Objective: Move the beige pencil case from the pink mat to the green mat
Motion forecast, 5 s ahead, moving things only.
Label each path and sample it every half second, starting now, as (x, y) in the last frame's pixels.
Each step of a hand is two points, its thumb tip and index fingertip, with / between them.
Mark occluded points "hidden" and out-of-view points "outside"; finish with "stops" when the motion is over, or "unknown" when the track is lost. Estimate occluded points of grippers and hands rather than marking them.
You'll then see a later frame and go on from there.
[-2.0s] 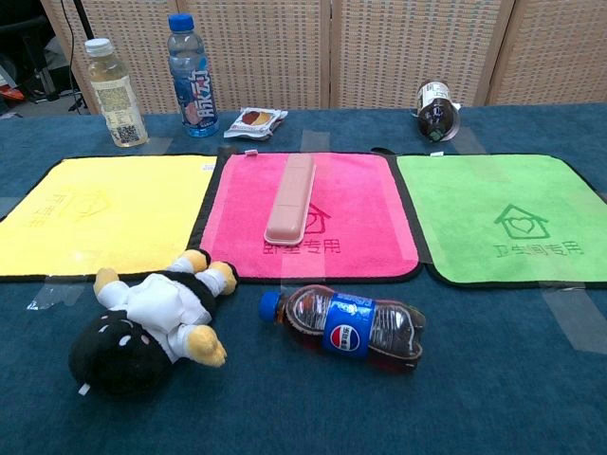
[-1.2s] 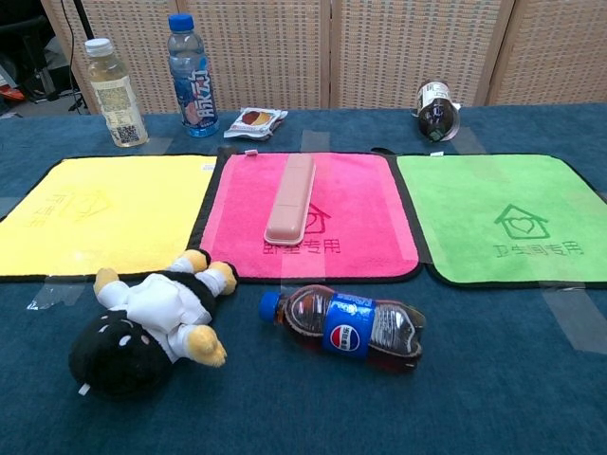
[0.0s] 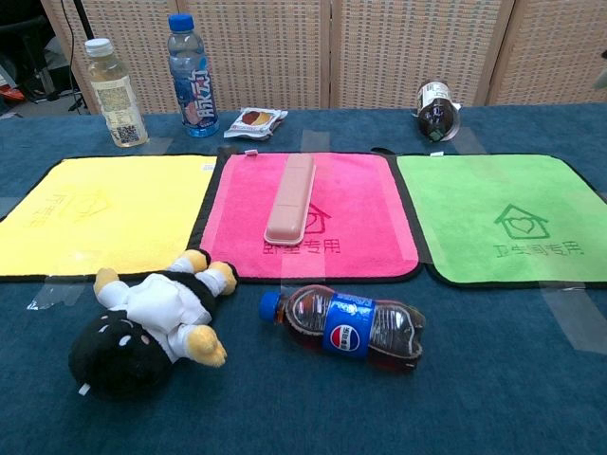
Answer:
beige pencil case: (291, 199) (291, 199) (291, 199) (291, 199) (291, 199) (291, 199) (291, 199) (287, 197) (289, 199) (299, 195) (319, 193)
silver five-fingered robot hand: outside (580, 128)/(522, 82) (521, 119)/(465, 105) (434, 137)/(383, 125) (389, 149)/(342, 137) (359, 169)/(314, 157) (331, 188)/(287, 176) (314, 193)/(276, 184) (292, 198)/(252, 187) (312, 196)/(276, 185) (339, 190)/(304, 178)

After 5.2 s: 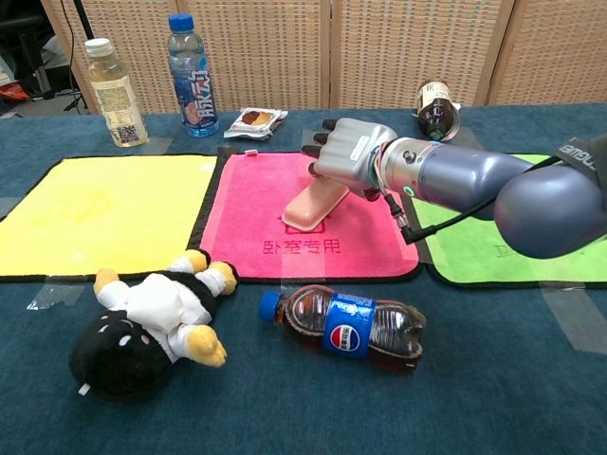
beige pencil case: (327, 192) (340, 199) (357, 208) (377, 211) (396, 209) (396, 209) (396, 209) (396, 209) (396, 209) (396, 210) (403, 213)
silver five-fingered robot hand: (350, 188)/(315, 175) (371, 192)/(335, 179) (392, 203)/(355, 188) (420, 207)/(382, 191) (452, 205)/(415, 188) (476, 199)/(438, 181) (454, 185)/(413, 167) (415, 187)/(370, 166) (385, 213)/(341, 190) (368, 227)/(325, 203) (376, 233)/(333, 209)

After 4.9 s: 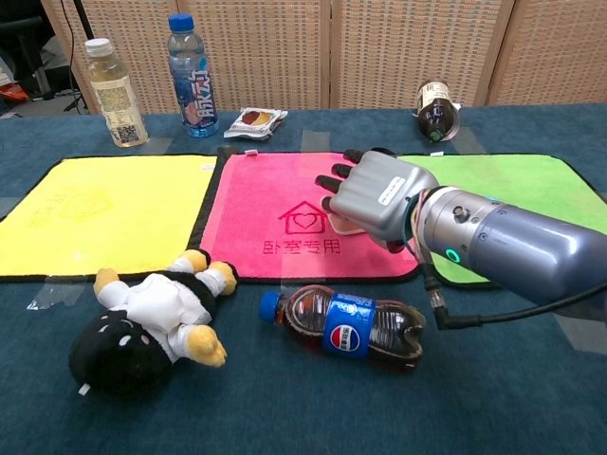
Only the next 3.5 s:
beige pencil case: (397, 212) (427, 215) (459, 221) (494, 224) (515, 220) stops
silver five-fingered robot hand: (371, 234)/(327, 210) (398, 229)/(356, 205) (426, 225)/(387, 199) (458, 217)/(419, 193) (476, 205)/(436, 184) (441, 156)/(402, 124) (508, 148)/(474, 73) outside

